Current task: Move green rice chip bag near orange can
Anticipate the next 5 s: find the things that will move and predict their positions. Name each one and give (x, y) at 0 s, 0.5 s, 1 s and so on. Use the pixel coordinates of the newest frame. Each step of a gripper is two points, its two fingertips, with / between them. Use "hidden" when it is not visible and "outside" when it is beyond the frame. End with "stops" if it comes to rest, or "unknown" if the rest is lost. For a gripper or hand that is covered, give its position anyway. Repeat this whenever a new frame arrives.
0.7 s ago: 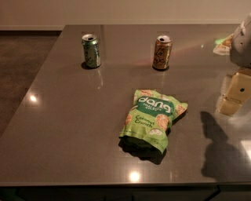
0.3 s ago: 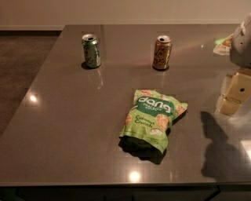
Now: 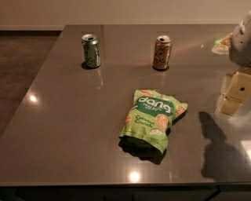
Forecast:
green rice chip bag: (151, 121) (151, 121) (151, 121) (151, 121) (151, 121) (150, 120) (149, 119) (148, 114) (152, 104) (156, 92) (160, 84)
robot gripper: (212, 51)/(222, 117) (190, 57)/(211, 123) (168, 68)/(201, 131) (150, 80)/(192, 139) (137, 92)/(181, 146) (134, 101)/(171, 146) (131, 110)/(162, 145) (134, 107)/(155, 132) (141, 94)/(156, 115) (147, 81)/(158, 100) (151, 74)/(161, 91)

